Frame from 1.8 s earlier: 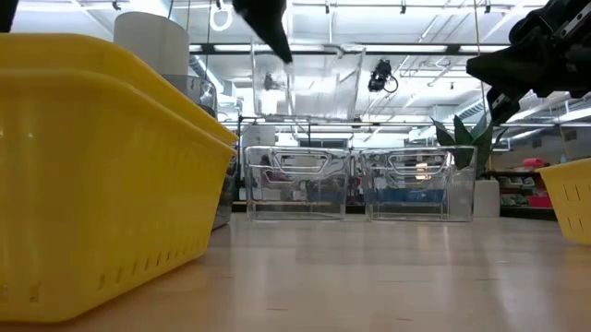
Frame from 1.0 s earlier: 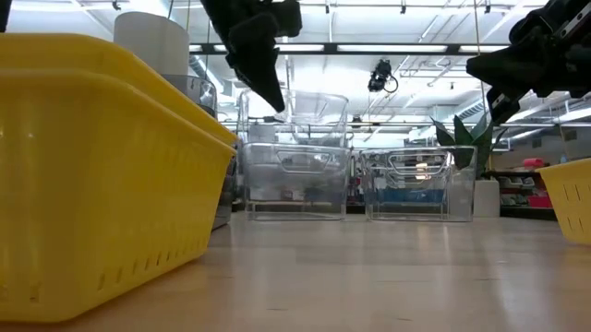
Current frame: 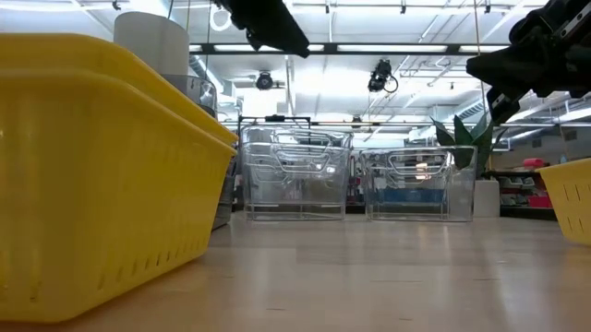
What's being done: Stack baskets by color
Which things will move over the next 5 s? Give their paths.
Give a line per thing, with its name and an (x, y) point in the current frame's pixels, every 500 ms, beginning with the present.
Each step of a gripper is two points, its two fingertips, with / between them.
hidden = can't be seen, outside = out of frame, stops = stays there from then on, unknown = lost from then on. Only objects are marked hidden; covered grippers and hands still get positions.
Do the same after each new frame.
robot's left gripper: (309, 50)/(309, 44) (284, 52)/(284, 49) (250, 69)/(249, 66) (224, 76)/(223, 73) (195, 68)/(193, 66) (175, 64)/(174, 61) (169, 67)/(168, 65) (163, 72)/(162, 70) (156, 78)/(155, 76) (149, 72)/(146, 70) (142, 69)/(138, 66)
robot's right gripper: (467, 64)/(465, 68) (469, 27)/(467, 31) (456, 40)/(455, 42) (440, 67)/(440, 69) (436, 86)/(436, 90) (419, 125)/(421, 131) (403, 143)/(405, 146) (408, 158)/(409, 160) (409, 165)/(410, 168) (400, 168)/(402, 170) (405, 178)/(405, 178)

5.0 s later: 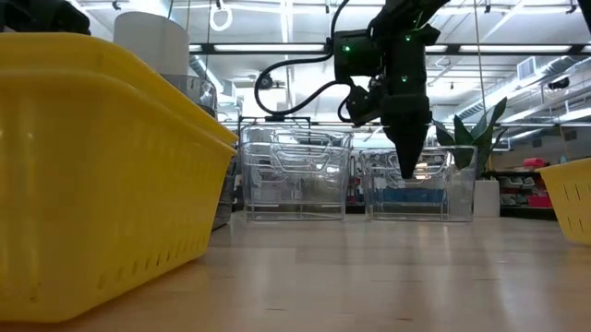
clear plastic bin: (295, 182) (295, 182) (295, 182) (295, 182) (295, 182) (295, 182) (298, 181) (302, 181) (306, 181) stops
clear plastic bin: (418, 184) (431, 179) (429, 147) (400, 105) (356, 87) (311, 85) (296, 100) (302, 127) (306, 144) stops
robot's left gripper: (142, 69)/(138, 66) (144, 71)/(140, 68) (144, 72)/(140, 70) (144, 73)/(140, 70) (146, 74)/(142, 71) stops
robot's right gripper: (405, 178)/(405, 178) (417, 175)/(417, 175) (420, 139)/(420, 139) (397, 91)/(397, 91) (341, 68)/(341, 68) (304, 60)/(304, 60) (301, 94)/(301, 94) (306, 113)/(306, 113) (305, 133)/(302, 135) (305, 93)/(303, 100) (297, 66)/(299, 77)

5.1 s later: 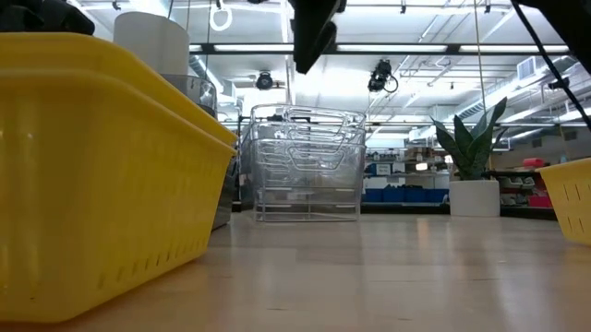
yellow slotted basket: (576, 200) (576, 200) (576, 200) (576, 200) (576, 200) (576, 200) (576, 200) (573, 202) (538, 180) (450, 104) (338, 35)
robot's left gripper: (148, 78)/(143, 74) (148, 79)/(143, 75) (148, 79)/(143, 75) (145, 79)/(140, 74) (145, 83)/(140, 78) (146, 95)/(141, 91) (147, 92)/(142, 88) (147, 92)/(142, 88) (147, 92)/(142, 88) (147, 94)/(141, 89) (125, 68)/(117, 63)
robot's right gripper: (300, 60)/(303, 72) (345, 62)/(352, 76) (299, 2)/(319, 30) (490, 20)/(499, 36) outside outside outside outside outside (497, 138)/(497, 139) (350, 50)/(351, 51)

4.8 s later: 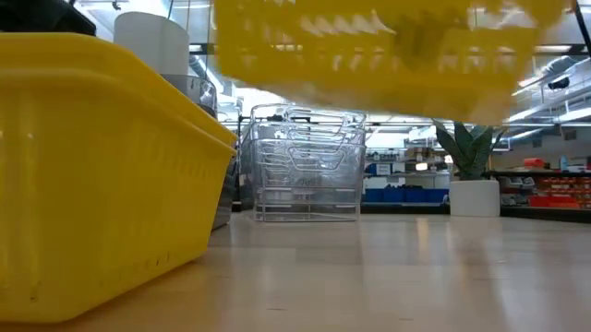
yellow slotted basket: (383, 44) (271, 21) (171, 13) (148, 47) (176, 86) (185, 113) (183, 125) stops
yellow slotted basket: (100, 159) (100, 159) (100, 159) (113, 160) (153, 154) (178, 152) stops
yellow slotted basket: (102, 192) (102, 192) (102, 192) (114, 193) (156, 185) (181, 183) stops
robot's left gripper: (134, 86)/(128, 82) (124, 54)/(118, 51) (127, 54)/(123, 51) (127, 61)/(122, 57) (127, 59)/(122, 55) (127, 58)/(122, 55) (121, 54)/(116, 51) (113, 45)/(110, 43) (115, 47)/(112, 45) (126, 45)/(126, 44) (127, 45)/(127, 44)
robot's right gripper: (417, 85)/(417, 86) (283, 30)/(283, 31) (191, 9)/(191, 10) (179, 52)/(179, 53) (264, 81)/(264, 82) (273, 79)/(279, 91) (299, 61)/(306, 78) (310, 74)/(312, 77) (339, 68)/(339, 69) (368, 64)/(368, 64) (397, 58)/(397, 59)

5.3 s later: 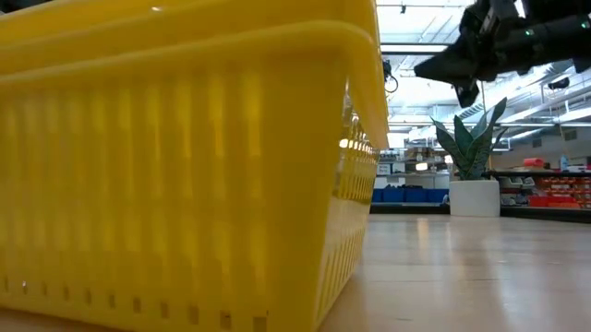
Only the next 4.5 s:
robot's left gripper: (127, 44)/(127, 43) (127, 44)/(127, 44) (127, 44)/(127, 44) (129, 22)/(126, 20) stops
robot's right gripper: (414, 68)/(414, 68) (439, 58)/(439, 58) (449, 73)/(449, 73) stops

